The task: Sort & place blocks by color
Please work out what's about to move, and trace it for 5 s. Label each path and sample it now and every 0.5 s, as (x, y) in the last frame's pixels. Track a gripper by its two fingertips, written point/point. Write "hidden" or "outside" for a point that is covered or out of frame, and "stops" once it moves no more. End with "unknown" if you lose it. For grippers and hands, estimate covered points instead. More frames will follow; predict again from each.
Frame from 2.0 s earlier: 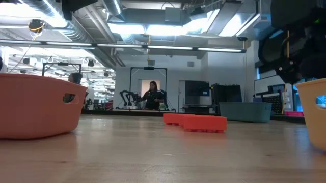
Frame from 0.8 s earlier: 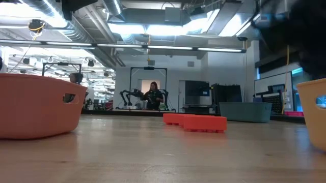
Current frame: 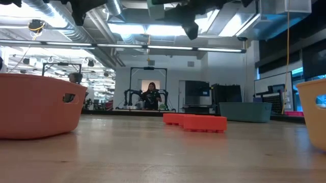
teal block: (156, 8) (125, 40) (51, 65) hidden hidden hidden hidden hidden hidden hidden hidden
robot's left gripper: (107, 1)/outside (108, 4)/outside (108, 4)/outside (108, 4)/outside (108, 4)/outside (108, 3)/outside (108, 2)/outside outside outside (106, 5)/(106, 5) (106, 8)/(106, 8)
robot's right gripper: (153, 5)/(155, 17) (121, 37)/(125, 50) (48, 60)/(58, 74) (44, 61)/(62, 84) (136, 50)/(138, 64) (191, 16)/(191, 34) outside/(187, 6) outside/(187, 8) (175, 60)/(183, 68) (174, 110)/(183, 114) (173, 114)/(182, 117)

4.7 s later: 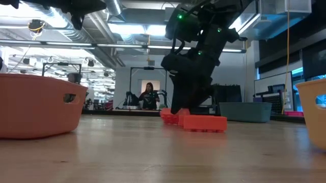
red block: (175, 116) (175, 119) (191, 102) (212, 81) (211, 29) (207, 5) (207, 5) hidden hidden hidden hidden
robot's right gripper: (173, 113)/(182, 116) (176, 120)/(185, 122) (180, 121)/(186, 122) (215, 84)/(218, 86) (208, 13)/(207, 24) (206, 1)/(205, 12) outside/(206, 10) outside outside outside outside

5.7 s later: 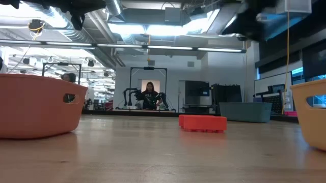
red block: (197, 121) (197, 121) (197, 121) (197, 121) (197, 121) (198, 121) (200, 119) (208, 102) (206, 58) (186, 17) (181, 7)
robot's right gripper: (220, 9)/(222, 36) outside/(178, 13) outside/(178, 18) (195, 88)/(195, 95) (198, 118)/(198, 118) (199, 120)/(198, 118) (201, 121)/(201, 121) (205, 99)/(204, 99) (212, 60)/(212, 66) (182, 6)/(182, 13) (182, 6)/(182, 12)

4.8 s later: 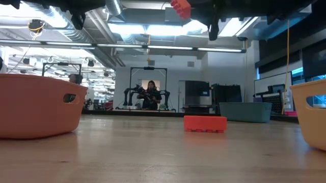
yellow basket: (314, 114) (314, 114) (314, 114) (314, 114) (314, 114) (313, 114) (307, 114) (302, 114) stops
robot's left gripper: (105, 4)/(105, 4) (105, 4)/(105, 4) (106, 5)/(106, 5) (106, 5)/(106, 5) (106, 5)/(106, 5) (106, 5)/(106, 5) (106, 5)/(106, 5) outside outside outside outside
robot's right gripper: (182, 6)/(182, 12) outside outside outside outside outside outside outside (240, 26)/(240, 50) (185, 25)/(184, 45) (205, 112)/(198, 115)

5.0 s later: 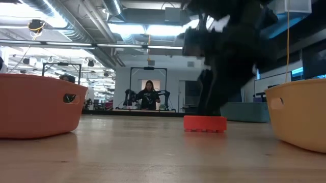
red block: (205, 124) (205, 124) (206, 98) (210, 47) (208, 30) (206, 12) (205, 2) hidden hidden hidden hidden
robot's left gripper: outside outside outside outside (111, 1)/(111, 1) stops
robot's right gripper: (205, 112)/(198, 115) (205, 137)/(202, 133) (204, 103)/(203, 105) (202, 42)/(202, 50) (186, 1)/(185, 11) outside/(186, 10) outside outside outside outside (284, 35)/(274, 64)

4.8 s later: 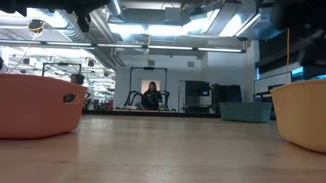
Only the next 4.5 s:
robot's left gripper: (110, 1)/(110, 1) (110, 1)/(110, 1) outside (110, 1)/(110, 1) outside outside (80, 8)/(80, 8) (80, 13)/(80, 13) stops
robot's right gripper: outside (193, 14)/(192, 28) outside outside outside outside outside outside (252, 14)/(252, 14) (257, 17)/(257, 17)

